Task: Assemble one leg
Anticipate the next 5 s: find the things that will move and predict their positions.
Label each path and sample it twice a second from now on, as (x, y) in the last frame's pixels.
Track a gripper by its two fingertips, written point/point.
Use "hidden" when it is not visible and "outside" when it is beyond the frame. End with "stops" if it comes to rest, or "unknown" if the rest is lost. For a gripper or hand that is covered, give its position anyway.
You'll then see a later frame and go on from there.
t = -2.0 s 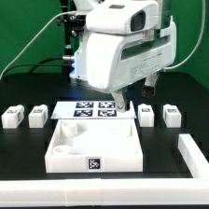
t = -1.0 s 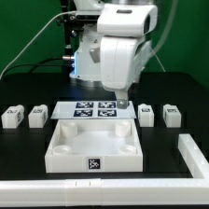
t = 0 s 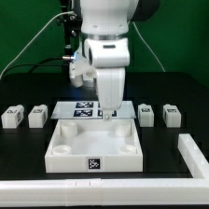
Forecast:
white square tabletop: (95, 146) (95, 146) (98, 147) (100, 148) (107, 152) (134, 159) (142, 160) stops
gripper: (108, 116)/(103, 104) (103, 134)/(101, 120) (102, 130)/(101, 124) (101, 128)/(101, 126) (104, 129)/(104, 128) (139, 141)/(138, 139) (142, 141)/(142, 140) (143, 147)/(140, 135) (143, 150)/(139, 133) (140, 140)/(139, 125) (167, 120)/(185, 110)

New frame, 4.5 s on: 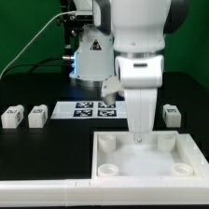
white table leg with markers: (172, 116) (172, 116) (172, 116) (172, 116) (172, 116) (172, 116) (172, 116) (172, 116) (176, 115) (176, 115) (176, 112)
gripper: (140, 140)/(139, 125) (167, 120)/(185, 110) (171, 116)/(202, 111) (172, 113)/(202, 109) (166, 106)/(195, 105) (165, 109)/(193, 108) (167, 112)/(194, 111) (164, 114)/(191, 113) (171, 114)/(184, 113) (172, 114)/(183, 113) (172, 111)/(184, 110)

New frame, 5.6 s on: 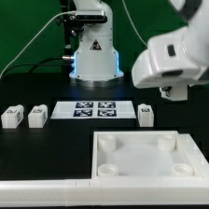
white table leg with markers: (173, 91) (171, 90) (171, 89) (173, 89) (175, 88) (183, 109) (188, 128) (184, 138) (186, 144) (185, 150) (183, 149)
gripper: (169, 90)/(183, 89) (160, 80)/(175, 79) (164, 83)/(179, 81) (167, 80)/(182, 78) (164, 79)/(181, 77) (164, 92)/(182, 89) (176, 118)/(195, 115) (171, 129)/(189, 126) (174, 133)/(192, 130) (173, 141)/(191, 138) (167, 142)/(196, 137)

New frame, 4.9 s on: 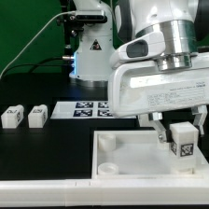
gripper: (171, 141)/(192, 137) (162, 143)/(201, 136) (162, 143)/(201, 136) (164, 131)/(204, 124) (161, 132)/(199, 123) (162, 139)/(202, 129) (173, 141)/(199, 135) (176, 139)/(196, 137) (172, 138)/(190, 143) (172, 136)/(183, 145) (175, 133)/(183, 145)

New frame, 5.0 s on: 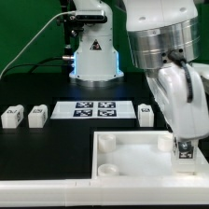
gripper: (175, 133)/(183, 145) (166, 133)/(199, 145) (166, 137)/outside (175, 139)/(198, 139) (178, 138)/(195, 143) (185, 138)/(194, 146) (171, 137)/(207, 147) (162, 145)/(206, 142) (170, 148)/(199, 144) (171, 145)/(191, 147) (173, 142)/(183, 149)

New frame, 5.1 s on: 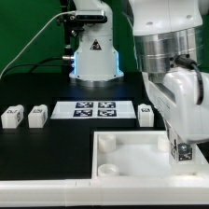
gripper: (175, 141)/(182, 149) (180, 139)/(190, 152) (176, 140)/outside (167, 145)/outside (175, 146)/(198, 145) (176, 144)/(195, 148) (183, 143)/(193, 151) (187, 143)/(189, 152) (186, 139)/(190, 157) (179, 123)/(199, 136) (182, 119)/outside

